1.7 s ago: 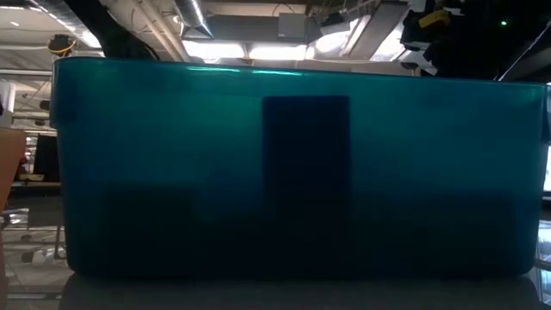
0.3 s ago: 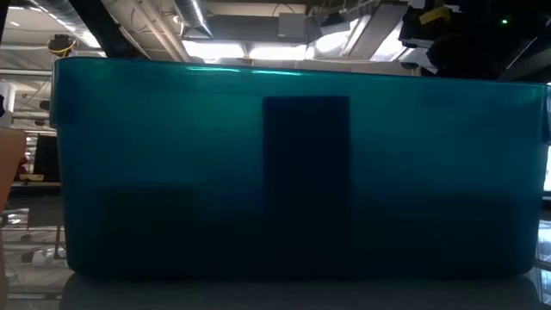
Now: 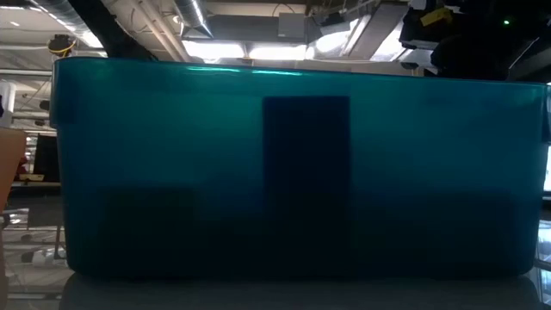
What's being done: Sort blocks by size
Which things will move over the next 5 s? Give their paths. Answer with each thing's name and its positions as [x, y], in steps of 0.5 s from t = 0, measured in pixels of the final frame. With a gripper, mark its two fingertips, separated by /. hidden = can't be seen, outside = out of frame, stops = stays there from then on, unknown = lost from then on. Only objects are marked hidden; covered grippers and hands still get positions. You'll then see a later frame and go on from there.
left gripper: [151, 194]/[176, 194] [127, 161]/[154, 161] [103, 127]/[132, 127] outside outside outside outside [60, 90]/[99, 86] [116, 124]/[159, 123] [132, 155]/[175, 155] [135, 173]/[172, 173]
right gripper: [424, 131]/[462, 135] [424, 131]/[462, 135] [424, 131]/[462, 135] [424, 131]/[463, 135] [425, 131]/[464, 135] [425, 131]/[464, 135] [425, 131]/[464, 135] [422, 129]/[461, 134] [418, 125]/[457, 130] stops

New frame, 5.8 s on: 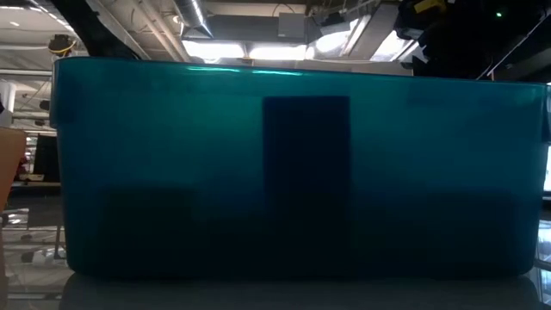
left gripper: [138, 198]/[164, 198] [138, 191]/[164, 191] [114, 148]/[143, 148] outside outside outside [19, 113]/[45, 102] [116, 138]/[159, 138] [138, 168]/[181, 168] [151, 198]/[189, 198] [153, 189]/[189, 189]
right gripper: [415, 123]/[454, 127] [415, 123]/[454, 127] [415, 123]/[454, 127] [415, 123]/[454, 127] [415, 123]/[454, 127] [415, 123]/[454, 127] [397, 124]/[435, 128] [357, 142]/[396, 146] [336, 164]/[375, 164] [331, 185]/[366, 185] [331, 185]/[366, 185]

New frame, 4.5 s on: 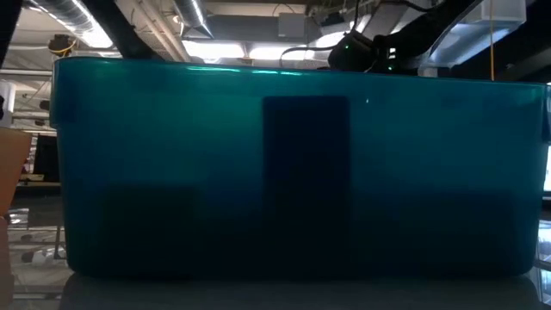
left gripper: [151, 198]/[189, 198] [153, 189]/[189, 189] [153, 179]/[188, 179] [133, 168]/[172, 168] [133, 196]/[168, 196] [136, 198]/[162, 198] [121, 153]/[148, 153] [68, 104]/[102, 99] [9, 73]/[47, 60] outside outside

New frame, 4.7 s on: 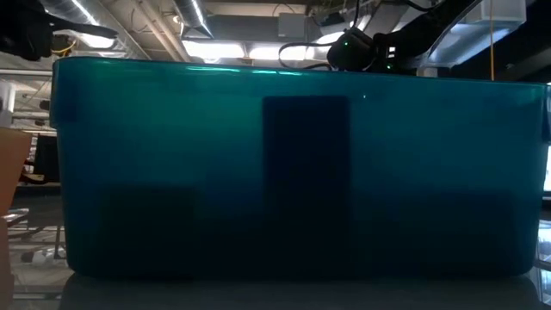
yellow block: hidden hidden hidden hidden hidden hidden hidden hidden [291, 36] [276, 91] [249, 171]
left gripper: outside outside [172, 138]/[211, 133] [187, 162]/[226, 159] [207, 195]/[244, 195] [211, 198]/[240, 198] [218, 183]/[246, 182] [241, 116]/[271, 112] [274, 39]/[303, 26] [250, 96]/[298, 88] [218, 155]/[279, 151]
right gripper: [331, 185]/[366, 185] [332, 185]/[367, 185] [333, 185]/[367, 185] [334, 185]/[369, 185] [336, 185]/[370, 185] [336, 185]/[370, 185] [341, 179]/[376, 179] [366, 146]/[405, 146] [409, 125]/[448, 129] [450, 131]/[488, 135] [446, 139]/[483, 143]

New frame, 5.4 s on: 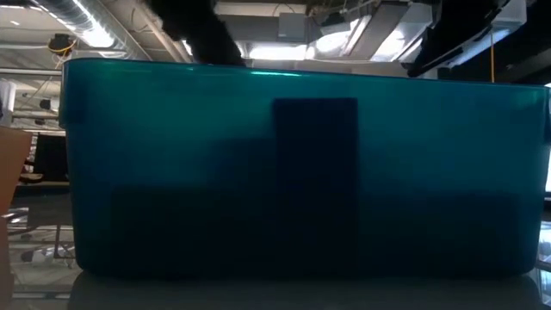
left gripper: [215, 129]/[275, 125] [184, 123]/[229, 119] [153, 117]/[182, 113] [144, 114]/[168, 110] [142, 112]/[164, 108] [138, 109]/[159, 104] [133, 107]/[155, 102] [129, 105]/[150, 100] stops
right gripper: [413, 142]/[448, 146] [409, 134]/[440, 139] [405, 126]/[432, 131] [408, 123]/[434, 127] [413, 121]/[439, 125] [414, 120]/[440, 124] [415, 118]/[440, 122] stops

